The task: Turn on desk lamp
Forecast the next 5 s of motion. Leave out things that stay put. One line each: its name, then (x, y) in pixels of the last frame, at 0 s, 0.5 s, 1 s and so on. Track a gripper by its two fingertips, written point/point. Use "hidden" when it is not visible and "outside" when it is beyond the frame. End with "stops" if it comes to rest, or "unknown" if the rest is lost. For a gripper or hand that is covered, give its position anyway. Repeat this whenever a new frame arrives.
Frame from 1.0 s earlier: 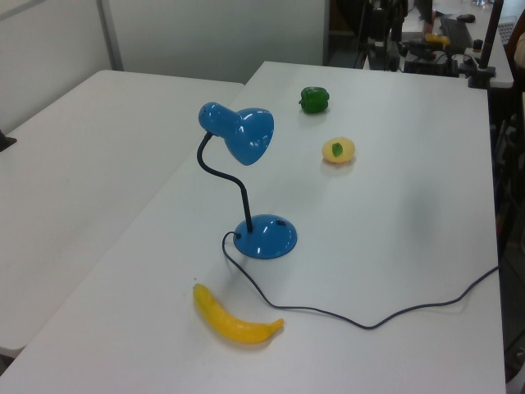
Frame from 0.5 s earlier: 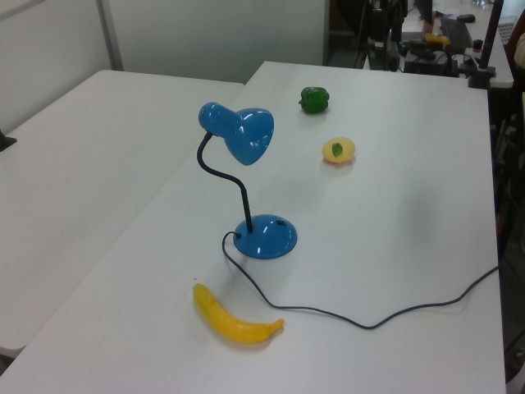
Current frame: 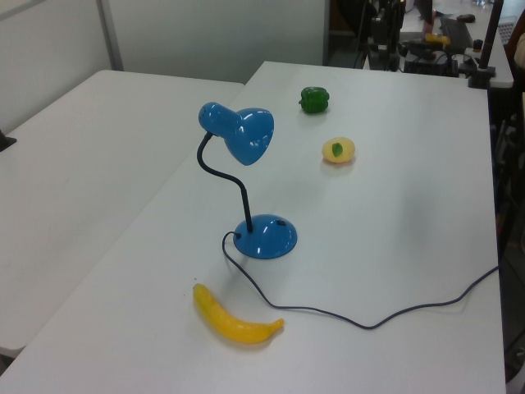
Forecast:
gripper: (391, 52)/(384, 60) (376, 61)/(376, 61) (345, 103)/(345, 103) (321, 161)/(321, 161) (292, 196)/(292, 197) (278, 219)/(278, 219) (278, 222)/(278, 222) (274, 223)/(274, 223) (276, 222)/(276, 222) (280, 222)/(280, 222) (280, 223)/(280, 224)

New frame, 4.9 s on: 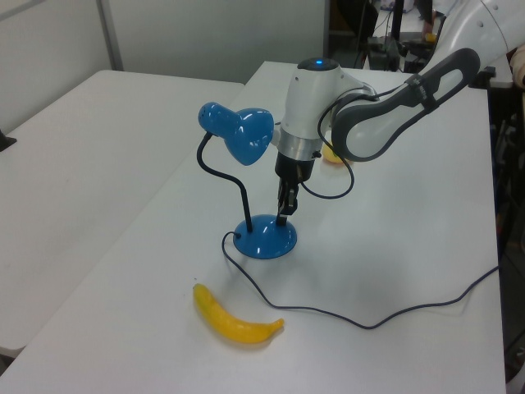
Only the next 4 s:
gripper: (280, 223)/(280, 224) (280, 224)/(280, 224) (279, 224)/(279, 225) (279, 224)/(279, 224) (302, 210)/(302, 210) (328, 160)/(328, 160) (361, 105)/(361, 105) (370, 79)/(370, 79) (380, 66)/(371, 77)

